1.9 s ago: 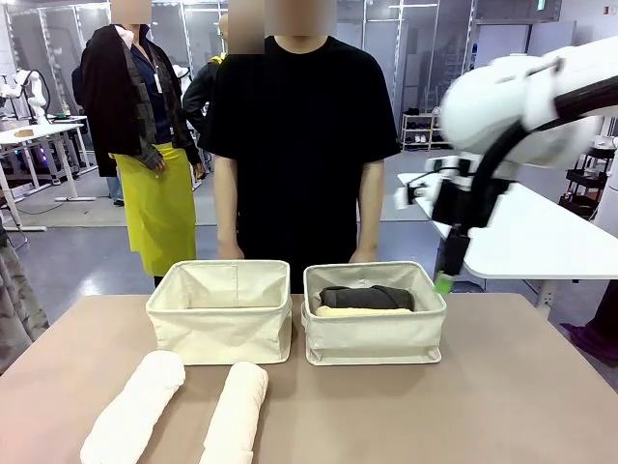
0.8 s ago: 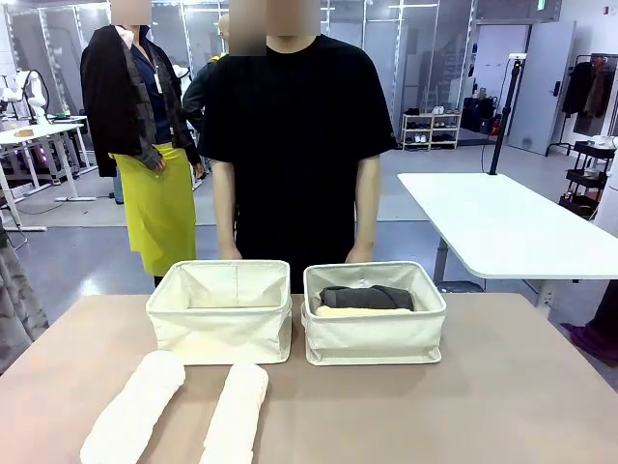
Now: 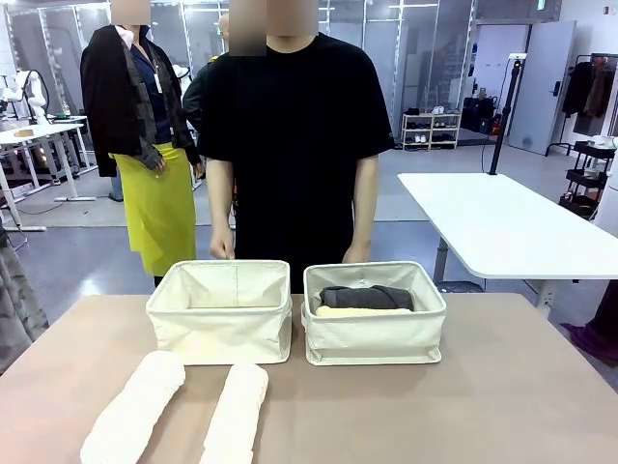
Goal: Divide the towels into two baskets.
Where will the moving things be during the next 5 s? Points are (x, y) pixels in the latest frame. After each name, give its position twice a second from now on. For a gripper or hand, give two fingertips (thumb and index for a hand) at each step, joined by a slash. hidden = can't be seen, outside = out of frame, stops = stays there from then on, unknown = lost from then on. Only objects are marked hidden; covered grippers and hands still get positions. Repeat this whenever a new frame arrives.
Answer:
hand on the left: (232, 258)/(226, 264) (229, 250)/(221, 272) (231, 253)/(224, 277) (230, 255)/(223, 280) (225, 253)/(218, 278) (222, 252)/(216, 277) (224, 252)/(218, 276) stops
hand on the right: (343, 268)/(351, 278) (357, 265)/(364, 276) (364, 266)/(371, 277) (364, 267)/(371, 278) (354, 268)/(361, 279) (347, 269)/(355, 279) stops
robot's left gripper: outside outside outside outside (2, 264)/(0, 293) (79, 284)/(55, 301) (131, 327)/(94, 334) (146, 361)/(103, 364) (162, 387)/(116, 388) (163, 416)/(123, 417) (152, 419)/(133, 419)

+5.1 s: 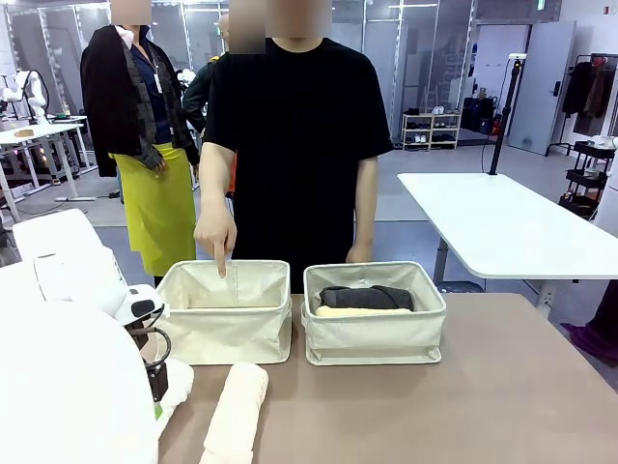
white rolled towel: (144, 415) (146, 416) (146, 416) (152, 350) (158, 285) (168, 257) (184, 259) (211, 270) (222, 285) (226, 289) (234, 302)
hand on the left: (230, 252)/(222, 276) (229, 250)/(221, 275) (228, 251)/(220, 276) (229, 253)/(221, 278) (230, 255)/(223, 280) (232, 253)/(224, 280) (230, 246)/(223, 269) (250, 246)/(241, 260) (242, 267)/(235, 276) (238, 268)/(231, 277) (237, 268)/(229, 277)
robot's left gripper: (151, 418)/(134, 418) (150, 420)/(133, 420) (149, 420)/(132, 419) (119, 383)/(106, 375) (146, 295)/(142, 281) (182, 257)/(181, 244) (179, 260)/(179, 247) (214, 271)/(214, 259) (224, 286)/(226, 275) (224, 296)/(231, 270) (225, 294)/(232, 265)

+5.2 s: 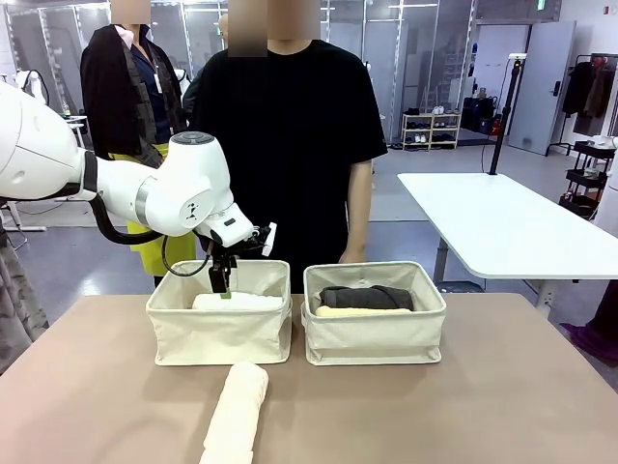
hand on the left: (237, 268)/(229, 277) (238, 268)/(230, 277) (239, 268)/(231, 277) (239, 268)/(231, 278) (238, 268)/(231, 278) (238, 268)/(230, 278) (238, 268)/(230, 278) (238, 268)/(231, 278) (246, 266)/(238, 277) (256, 265)/(248, 276) (266, 266)/(257, 276)
hand on the right: (339, 270)/(347, 280) (341, 269)/(348, 280) (342, 269)/(350, 280) (343, 269)/(351, 279) (343, 268)/(351, 279) (343, 268)/(351, 278) (342, 268)/(350, 278) (341, 268)/(349, 278) (346, 266)/(353, 277) (354, 259)/(361, 270) (368, 238)/(372, 253)
robot's left gripper: (226, 294)/(233, 265) (226, 295)/(233, 266) (226, 295)/(233, 266) (231, 280)/(234, 251) (228, 281)/(220, 254) (181, 289)/(166, 265) (39, 310)/(22, 308) outside outside outside outside

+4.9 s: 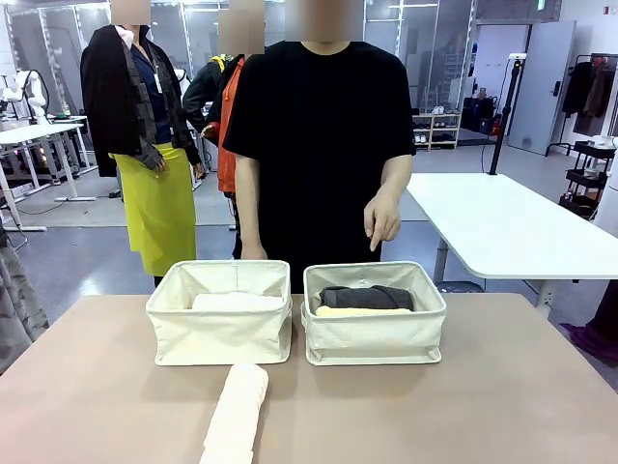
hand on the left: (267, 266)/(258, 276) (263, 265)/(254, 276) (253, 264)/(244, 275) (242, 264)/(235, 275) (239, 264)/(231, 275) (241, 264)/(233, 275) stops
hand on the right: (369, 236)/(372, 250) (365, 246)/(375, 266) (362, 246)/(372, 266) stops
robot's left gripper: outside outside outside (25, 313)/(17, 336) (125, 316)/(96, 335) (191, 348)/(154, 358) (227, 390)/(185, 385) (238, 411)/(196, 400) (257, 412)/(211, 406) (258, 416)/(211, 412) (257, 424)/(219, 419)

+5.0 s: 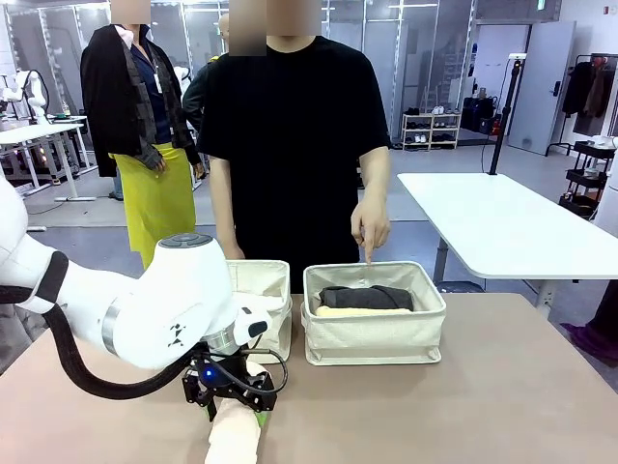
pale pink rolled towel: (238, 418) (236, 416) (239, 395) (255, 336) (293, 299) (331, 276) (353, 271) (363, 277) (368, 287) (373, 294) (373, 294)
hand on the right: (359, 243)/(368, 264) (360, 242)/(369, 263) (361, 242)/(370, 263) (361, 242)/(369, 263) (359, 242)/(367, 263) (358, 241)/(365, 261) (356, 249)/(363, 265) (353, 263)/(361, 274) stops
robot's left gripper: (257, 424)/(219, 419) (249, 424)/(233, 421) (251, 402)/(234, 400) (271, 344)/(260, 337) (301, 311)/(299, 301) (345, 279)/(345, 269) (357, 283)/(357, 274) (365, 290)/(365, 277) (372, 290)/(371, 269) (369, 281)/(369, 257) (369, 285)/(370, 261)

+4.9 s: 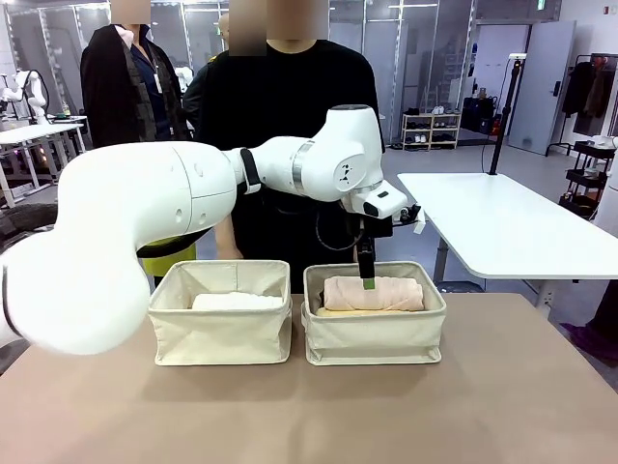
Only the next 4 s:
hand on the left: (243, 266)/(236, 276) (242, 266)/(235, 276) (235, 267)/(228, 277) (231, 266)/(224, 276) (229, 266)/(223, 276) (225, 265)/(219, 275) (215, 264)/(210, 275) (221, 264)/(214, 275) (227, 265)/(220, 276)
hand on the right: (353, 268)/(361, 278) (353, 268)/(361, 278) (351, 268)/(358, 278) (348, 267)/(354, 277) (342, 265)/(349, 276) (332, 263)/(339, 275) (318, 264)/(324, 276) (323, 265)/(330, 276) (326, 265)/(334, 276)
robot's left gripper: (369, 285)/(369, 261) (369, 285)/(370, 261) (370, 284)/(370, 261) (379, 233)/(370, 217) (308, 197)/(296, 196) (147, 238)/(156, 244) (23, 282)/(36, 295) outside outside

